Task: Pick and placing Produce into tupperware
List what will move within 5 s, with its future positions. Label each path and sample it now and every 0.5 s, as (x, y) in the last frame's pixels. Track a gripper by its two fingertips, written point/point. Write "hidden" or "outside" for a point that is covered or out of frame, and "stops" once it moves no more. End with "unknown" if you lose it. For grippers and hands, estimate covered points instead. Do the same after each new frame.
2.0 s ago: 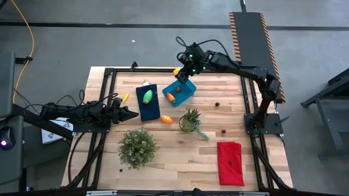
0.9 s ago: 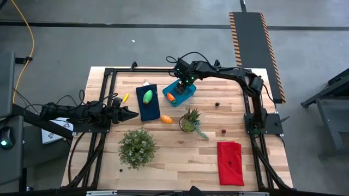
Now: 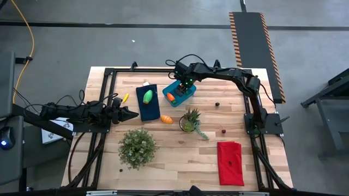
robot's left gripper: (138, 115)/(137, 116) (138, 115)/(137, 116) (138, 115)/(137, 116) (138, 115)/(137, 116) (138, 115)/(137, 116) (138, 114)/(137, 115) (138, 112)/(137, 113) (131, 103)/(128, 105) (120, 90)/(119, 94) (103, 84)/(104, 86) (111, 89)/(113, 91)
robot's right gripper: (180, 90)/(184, 86) (180, 90)/(184, 85) (179, 91)/(184, 85) (179, 90)/(183, 85) (175, 89)/(180, 83) (164, 72)/(169, 66) (159, 64)/(165, 59) (155, 71)/(161, 65) (155, 71)/(160, 65) (166, 73)/(171, 66) (190, 69)/(196, 62)

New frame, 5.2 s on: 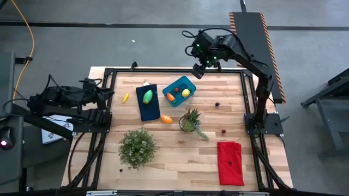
robot's left gripper: (112, 89)/(115, 92) (109, 90)/(112, 93) (100, 77)/(103, 80) (101, 75)/(105, 78) (103, 75)/(106, 78) (106, 78)/(110, 81) (109, 77)/(113, 81) (118, 75)/(121, 79) (126, 73)/(127, 77) (128, 71)/(131, 74) (125, 80)/(128, 82)
robot's right gripper: (196, 70)/(201, 63) (205, 63)/(211, 56) (216, 57)/(222, 50) (218, 67)/(224, 61) (222, 85)/(228, 80) (222, 85)/(227, 79) stops

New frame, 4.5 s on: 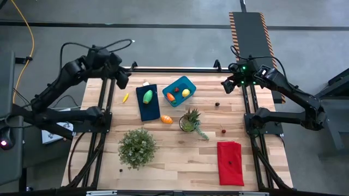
robot's left gripper: (128, 71)/(131, 74) (125, 80)/(128, 82) (124, 89)/(127, 91) (120, 92)/(123, 94) (120, 93)/(124, 95) stops

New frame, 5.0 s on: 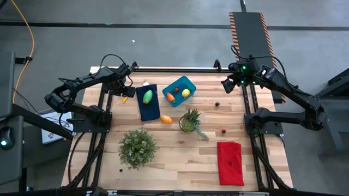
robot's right gripper: (221, 82)/(227, 78) (219, 83)/(225, 79) (217, 87)/(222, 82) (215, 87)/(220, 82) stops

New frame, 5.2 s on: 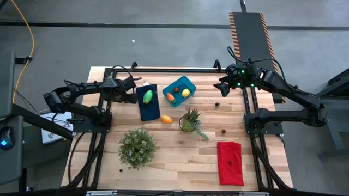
small yellow banana: hidden (125, 98) hidden hidden hidden hidden hidden (137, 87) (144, 89) (153, 93) (159, 99)
robot's left gripper: (121, 101)/(126, 101) (121, 102)/(125, 102) (123, 101)/(127, 101) (123, 100)/(126, 101) (125, 101)/(126, 101) (127, 100)/(127, 100) (131, 96)/(132, 96) (134, 92)/(134, 92) (141, 91)/(141, 91) (151, 97)/(151, 97) (156, 104)/(156, 104)

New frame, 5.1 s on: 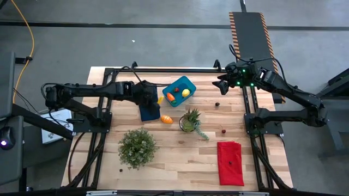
small yellow banana: (160, 100) (159, 94) (150, 81) (148, 71) (158, 72) (165, 74) (173, 75) (177, 81) (179, 83) (181, 86) (179, 88)
robot's left gripper: (157, 104)/(158, 104) (157, 98)/(157, 98) (149, 86)/(149, 86) (145, 75)/(146, 75) (156, 77)/(156, 77) (162, 77)/(163, 78) (170, 77)/(170, 78) (173, 83)/(173, 83) (176, 89)/(176, 90) (177, 89)/(177, 89) (175, 91)/(175, 91)

